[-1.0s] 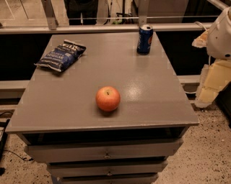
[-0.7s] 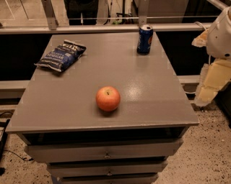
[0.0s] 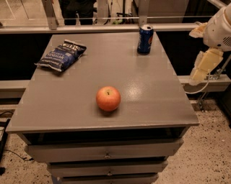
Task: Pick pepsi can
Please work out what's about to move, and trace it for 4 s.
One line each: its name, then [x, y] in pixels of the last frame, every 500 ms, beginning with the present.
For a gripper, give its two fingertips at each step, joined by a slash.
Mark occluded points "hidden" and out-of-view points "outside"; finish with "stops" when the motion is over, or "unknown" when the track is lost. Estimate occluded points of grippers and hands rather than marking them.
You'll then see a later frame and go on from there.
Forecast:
blue pepsi can: [145, 40] [145, 40] [145, 40] [145, 40] [145, 40] [145, 40] [144, 40] [142, 40] [139, 37]
robot gripper: [192, 83]/[190, 34] [183, 71]/[185, 30] [167, 63]/[175, 29] [158, 57]/[169, 28] [150, 50]/[163, 26] [143, 46]/[152, 28] [140, 44]/[147, 31] [138, 42]/[143, 33] [136, 38]/[140, 31]

